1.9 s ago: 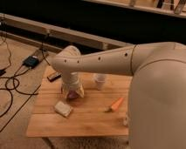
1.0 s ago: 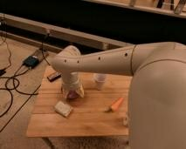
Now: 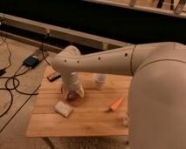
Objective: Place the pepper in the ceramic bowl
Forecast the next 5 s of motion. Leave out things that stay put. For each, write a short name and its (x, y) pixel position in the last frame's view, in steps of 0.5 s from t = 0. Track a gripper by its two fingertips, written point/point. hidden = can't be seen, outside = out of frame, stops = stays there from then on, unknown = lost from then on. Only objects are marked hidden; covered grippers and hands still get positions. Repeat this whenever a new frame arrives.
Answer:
robot's right gripper: (66, 99)/(84, 98) (66, 99)/(84, 98) (66, 99)/(84, 98) (70, 99)/(87, 97) (89, 98)/(105, 101) (104, 103)/(120, 110) (109, 104)/(124, 112) (108, 103)/(122, 110) (108, 103)/(122, 109) (108, 104)/(122, 109) (112, 105)/(116, 107)

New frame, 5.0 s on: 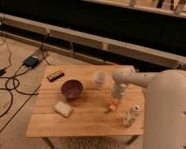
orange toy pepper: (115, 104) (112, 99) (105, 89) (96, 82) (85, 83) (78, 85) (76, 84) (74, 85) (74, 88) (75, 90) (77, 91)
robot's right gripper: (112, 105)/(116, 107) (112, 100)/(113, 100) (106, 88)/(107, 89) (94, 83)/(96, 83) (83, 86)/(85, 86) (78, 87)/(79, 87) (76, 85)/(77, 85) (73, 87)/(75, 86) (68, 91)/(79, 89) (66, 94)/(83, 90) (67, 93)/(83, 90)

